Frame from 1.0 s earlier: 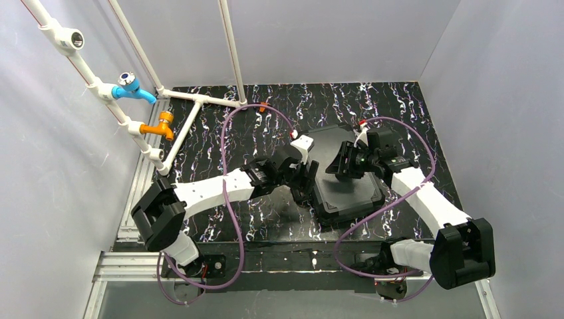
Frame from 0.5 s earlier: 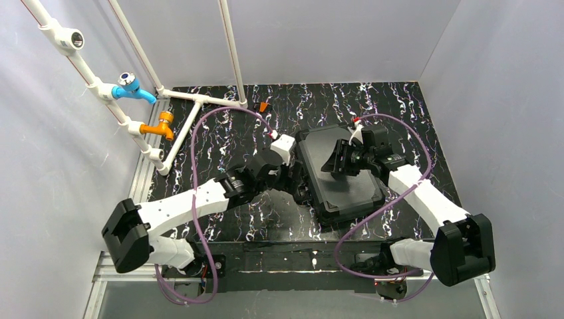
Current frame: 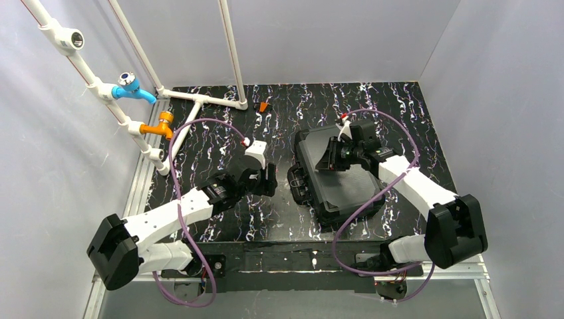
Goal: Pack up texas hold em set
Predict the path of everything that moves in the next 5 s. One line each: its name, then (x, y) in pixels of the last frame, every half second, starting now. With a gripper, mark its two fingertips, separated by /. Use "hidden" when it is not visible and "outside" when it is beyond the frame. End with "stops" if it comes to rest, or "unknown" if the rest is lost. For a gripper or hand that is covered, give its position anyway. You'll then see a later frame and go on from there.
robot's left gripper: (262, 179)/(276, 183) (265, 184)/(277, 187) (273, 190)/(277, 190) (282, 187)/(282, 187) (287, 187)/(287, 187) (290, 186)/(290, 186) (292, 185)/(292, 185) (296, 182)/(296, 182) (298, 181)/(298, 181) (300, 179)/(300, 179) (302, 179)/(302, 179)

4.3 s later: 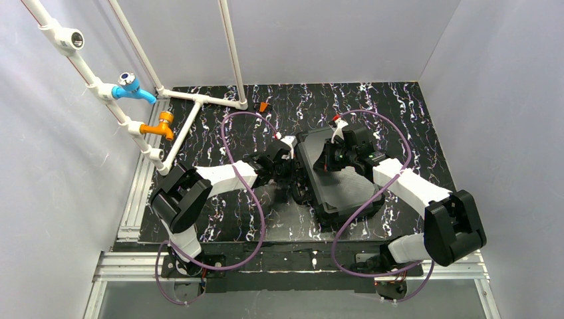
robot's left gripper: (298, 181)/(298, 181) (302, 177)/(302, 177) (302, 179)/(302, 179) (302, 179)/(302, 179) (301, 181)/(301, 181) (301, 181)/(301, 181) (301, 182)/(301, 182) (301, 181)/(301, 181) (297, 176)/(297, 176) (285, 168)/(288, 168) (257, 160)/(280, 168)
robot's right gripper: (316, 166)/(316, 166) (316, 166)/(316, 166) (316, 165)/(316, 165) (316, 165)/(316, 165) (316, 165)/(316, 165) (315, 164)/(315, 164) (315, 164)/(315, 164) (315, 164)/(315, 164) (316, 164)/(316, 164) (320, 170)/(327, 169) (318, 162)/(339, 160)

